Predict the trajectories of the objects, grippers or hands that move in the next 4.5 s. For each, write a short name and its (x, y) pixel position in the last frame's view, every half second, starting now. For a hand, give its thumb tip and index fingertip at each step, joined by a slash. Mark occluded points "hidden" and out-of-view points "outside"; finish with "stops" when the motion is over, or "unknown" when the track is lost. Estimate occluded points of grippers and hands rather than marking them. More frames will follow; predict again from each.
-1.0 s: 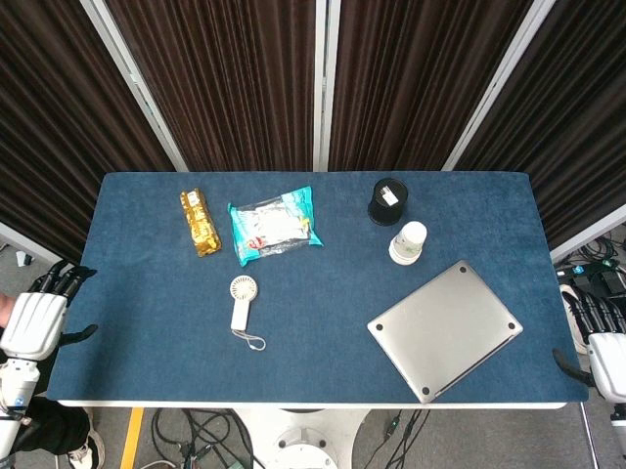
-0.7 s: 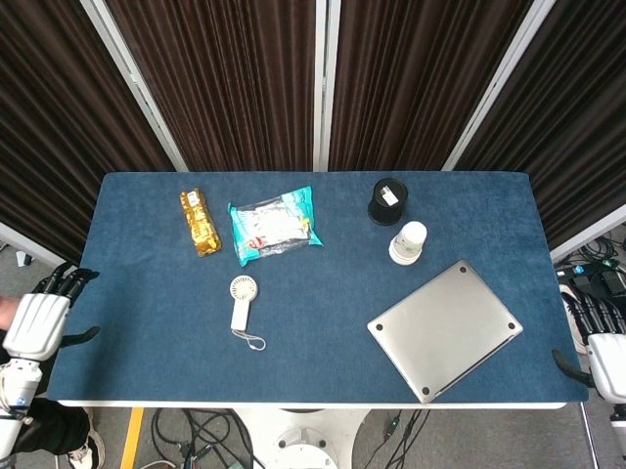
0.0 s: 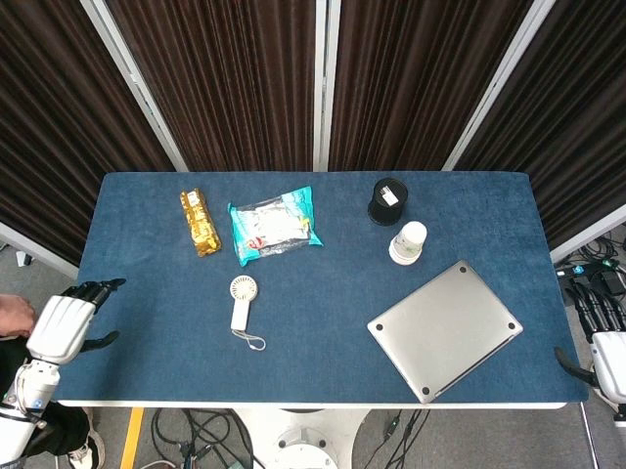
left robot hand: (117, 333)/(125, 280) (155, 347)/(176, 318) (197, 345)/(218, 317) (212, 340)/(236, 311) (217, 337)/(240, 308) (218, 332)/(240, 303) (218, 333)/(240, 304) (219, 332)/(241, 304) (206, 313)/(225, 280) (152, 315)/(153, 264)
human hand: (32, 311)/(34, 321) (20, 348)/(21, 359) outside outside outside (2, 261)/(4, 266) outside outside outside outside

